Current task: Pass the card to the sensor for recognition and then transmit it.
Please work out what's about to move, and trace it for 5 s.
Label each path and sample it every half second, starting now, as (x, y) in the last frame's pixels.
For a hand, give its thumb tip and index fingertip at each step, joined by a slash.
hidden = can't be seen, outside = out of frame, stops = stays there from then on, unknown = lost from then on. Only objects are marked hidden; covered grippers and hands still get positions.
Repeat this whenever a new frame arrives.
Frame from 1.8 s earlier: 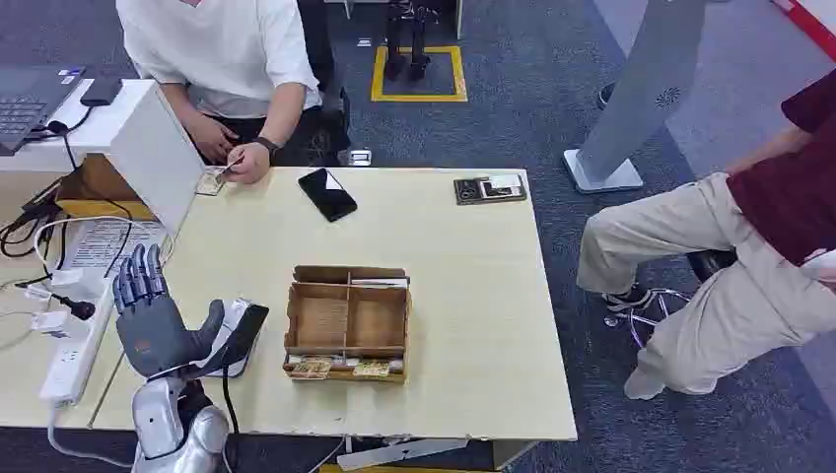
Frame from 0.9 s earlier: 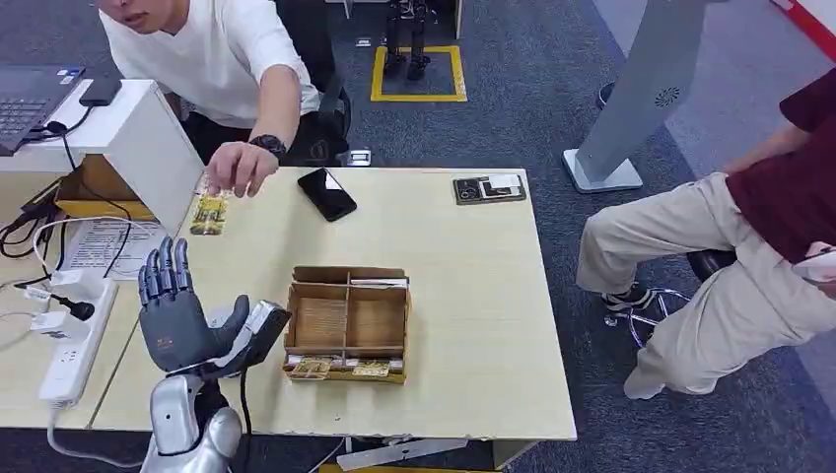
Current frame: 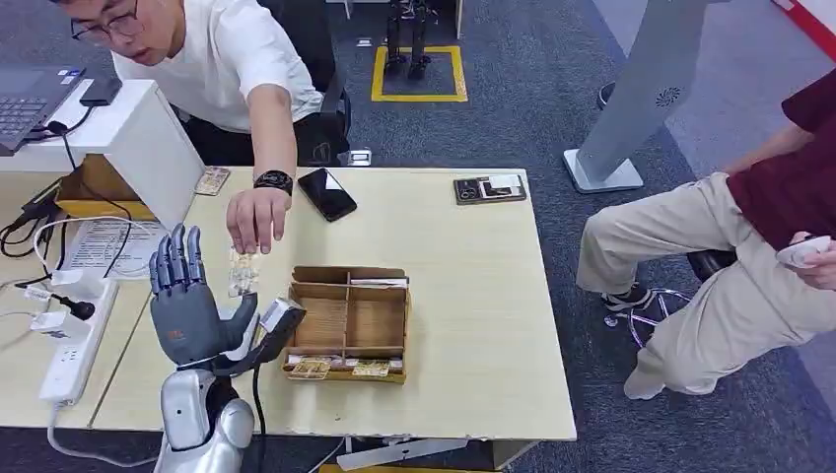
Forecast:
yellow printed card: (243, 272) (227, 269) (230, 267) (220, 270) (202, 275) (154, 286) (149, 292) (174, 339) hidden hidden (179, 320)
white handheld controller: (805, 252) (807, 250) (806, 253) (815, 291) (822, 325) (809, 350) (793, 366) (787, 370) (785, 369) (813, 340) hidden
robot hand: (251, 294)/(195, 227) (238, 278)/(227, 256) (223, 272)/(221, 264) (213, 274)/(211, 266) (194, 278)/(191, 270) (146, 289)/(141, 282) (142, 295)/(136, 287) (177, 340)/(169, 331) (193, 355)/(185, 347) (197, 354)/(188, 347) (179, 333)/(171, 327)
human hand with watch on the right: (235, 243)/(244, 253) (227, 239)/(238, 248) (231, 250)/(242, 256) (240, 234)/(250, 248) (246, 222)/(257, 242) (244, 223)/(257, 243) (244, 223)/(257, 243) (244, 223)/(257, 243) (245, 223)/(258, 243) (232, 251)/(238, 267) (217, 279)/(222, 300)
operator's hand: (796, 236)/(799, 260) (798, 234)/(803, 257) (797, 238)/(802, 261) (806, 272)/(817, 300) (812, 305)/(827, 336) (801, 331)/(811, 363) (787, 347)/(792, 379) (781, 352)/(786, 382) (777, 352)/(782, 382) (805, 322)/(817, 354) outside

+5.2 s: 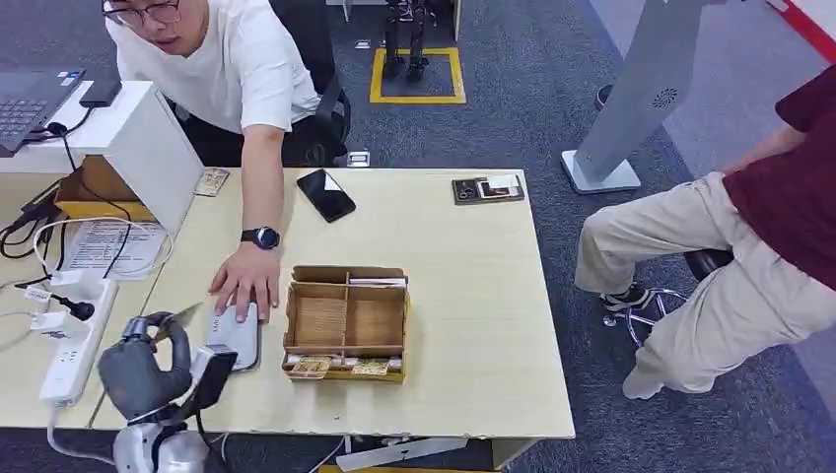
yellow printed card: (179, 320) (35, 273) (22, 264) (73, 257) (123, 251) (167, 252) (210, 253) (217, 255) (219, 256) (248, 284) (265, 304)
gray card reader: (232, 336) (202, 335) (202, 335) (202, 335) (202, 335) (220, 327) (238, 320) (253, 319) (261, 316) stops
white handheld controller: hidden hidden (810, 222) (782, 212) (755, 203) (752, 205) (748, 208) (733, 229) (713, 267) (709, 282) (708, 284)
robot hand: (170, 323)/(162, 318) (22, 293)/(9, 289) (5, 287)/(0, 282) (65, 272)/(59, 265) (125, 257)/(119, 247) (166, 257)/(160, 248) (206, 257)/(201, 248) (213, 259)/(209, 250) (216, 259)/(212, 250) (247, 284)/(239, 276) (270, 306)/(260, 297)
human hand with watch on the right: (212, 290)/(217, 314) (193, 303)/(212, 319) (202, 307)/(236, 324) (205, 305)/(235, 325) (208, 303)/(234, 325) (216, 296)/(240, 312) (225, 289)/(246, 299) (234, 299)/(263, 297) (248, 295)/(283, 293) (249, 291)/(285, 290) (246, 289)/(285, 290)
operator's hand: outside outside (819, 217)/(785, 227) (785, 208)/(759, 220) (751, 200)/(733, 213) (748, 203)/(730, 216) (745, 206)/(728, 220) (726, 230)/(725, 243) (709, 269)/(712, 281) (712, 268)/(699, 290) (712, 268)/(698, 291)

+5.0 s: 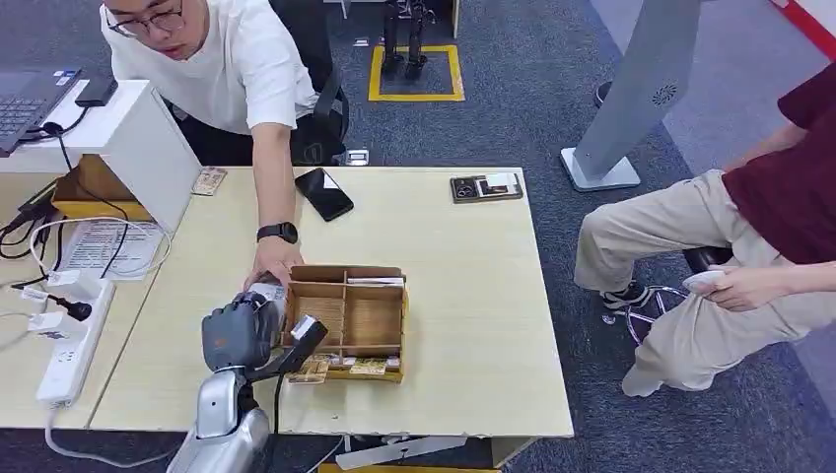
yellow printed card: (265, 304) (268, 307) (266, 303) (238, 274) (222, 260) (228, 244) (239, 214) (236, 193) (234, 180) stops
gray card reader: (261, 316) (261, 316) (260, 314) (242, 304) (235, 301) stops
tan printed card: (308, 371) (313, 397) (312, 425) stops
tan printed card: (212, 180) (212, 180) (212, 180) (212, 180) (212, 180) (212, 180) (212, 179) (212, 175) (218, 188) (249, 268) (274, 340)
white handheld controller: (708, 284) (711, 284) (764, 230) (767, 213) (754, 206) (749, 209) (768, 205) (786, 193) (783, 180) (752, 165) (748, 163)
robot hand: (270, 306)/(260, 297) (273, 308)/(263, 299) (272, 307)/(261, 298) (235, 278)/(229, 270) (215, 262)/(210, 255) (230, 257)/(205, 234) (262, 259)/(206, 211) (279, 278)/(214, 224) (310, 299)/(256, 236) (363, 319)/(357, 246) (389, 312)/(404, 246)
human hand with watch on the right: (246, 289)/(285, 290) (242, 293)/(283, 291) (242, 291)/(283, 293) (230, 253)/(274, 276) (231, 239)/(253, 261) (242, 227)/(246, 236) (239, 194)/(249, 201) (220, 172)/(229, 183) (214, 173)/(222, 185) (243, 253)/(252, 267) (257, 328)/(272, 338)
operator's hand: (712, 268)/(698, 291) (715, 267)/(700, 291) (764, 212)/(755, 235) (769, 208)/(748, 223) (750, 206)/(734, 218) (742, 208)/(734, 222) (765, 203)/(753, 217) (782, 185)/(765, 201) (779, 166)/(760, 183) (739, 146)/(730, 166) (734, 145)/(726, 166)

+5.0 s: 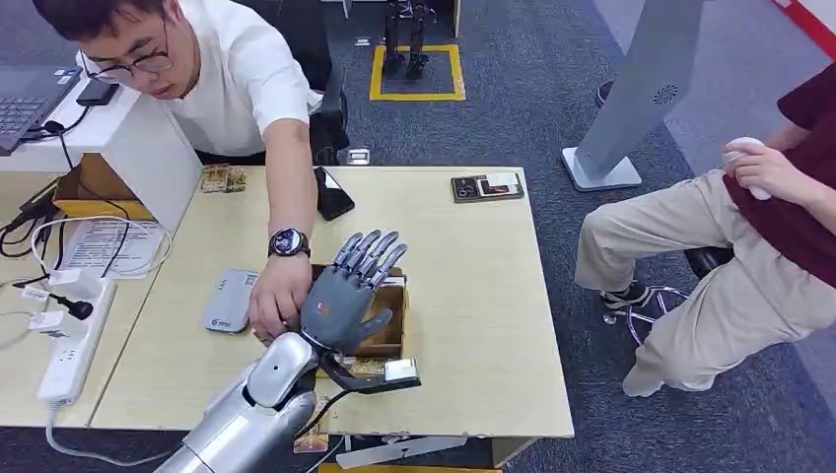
tan printed card: (312, 425) (312, 425) (312, 425) (312, 425) (312, 425) (312, 425) (290, 345) (263, 246) (235, 147) (213, 126) (206, 125)
tan printed card: (274, 340) hidden (311, 431) (311, 431) (311, 431) (311, 431) (289, 350) (262, 249) (235, 147) (213, 126) (206, 125)
white handheld controller: (748, 163) (746, 166) (745, 168) (741, 173) (738, 178) (734, 183) (741, 180) (751, 176) (761, 171) stops
robot hand: (389, 312)/(404, 246) (391, 314)/(409, 248) (388, 312)/(407, 248) (383, 312)/(403, 248) (378, 312)/(398, 247) (372, 312)/(394, 247) (369, 313)/(393, 246) (367, 314)/(392, 245) (365, 315)/(392, 245) (364, 307)/(391, 238) (365, 290)/(380, 252)
human hand with watch on the right: (257, 328)/(272, 338) (266, 327)/(286, 336) (235, 261)/(229, 277) (260, 233)/(255, 247) (300, 213)/(300, 225) (340, 193)/(346, 203) (348, 191)/(356, 200) stops
human hand on the left: outside outside outside outside outside (289, 435)/(272, 466) (274, 354)/(262, 380) (257, 252)/(249, 271) (239, 150)/(236, 163) (217, 131)/(218, 142) (208, 132)/(211, 142)
operator's hand: (734, 145)/(726, 166) (733, 149)/(725, 167) (731, 151)/(723, 169) (726, 157)/(721, 176) (722, 165)/(719, 184) (717, 172)/(717, 192) (724, 169)/(724, 189) (735, 163)/(733, 184) (745, 157)/(742, 179) stops

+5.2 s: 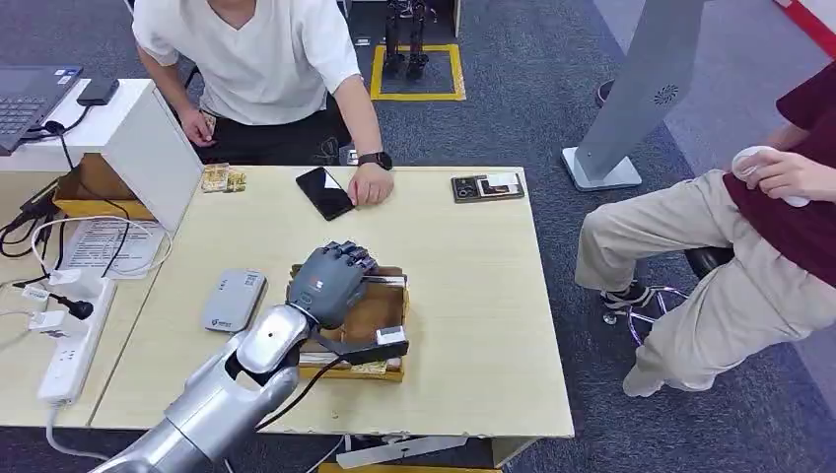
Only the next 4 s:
tan printed card: (378, 281) (375, 276) (372, 257) (370, 213) (358, 182) (357, 170) (278, 175) (240, 140) (217, 119)
white handheld controller: (765, 171) (772, 161) (792, 115) (730, 112) (698, 107) (686, 110) (698, 127) (760, 138) (798, 145)
robot hand: (366, 281)/(374, 264) (367, 276)/(371, 263) (362, 256)/(368, 246) (355, 212)/(359, 201) (350, 183)/(349, 169) (353, 176)/(350, 157) (350, 204)/(337, 128) (344, 218)/(310, 141) (340, 226)/(294, 149)
human hand with watch on the right: (351, 195)/(359, 204) (351, 195)/(359, 204) (359, 196)/(367, 205) (325, 169)/(344, 184) (383, 149)/(396, 196) (366, 166)/(368, 180) (273, 163)/(280, 180) (241, 134)/(238, 148) (222, 116)/(213, 128)
operator's hand: (750, 157)/(746, 179) (763, 144)/(754, 166) (788, 99)/(768, 122) (722, 99)/(709, 123) (690, 97)/(681, 116) (678, 103)/(669, 122) (687, 116)/(679, 135) (752, 130)/(734, 146) (790, 138)/(767, 153)

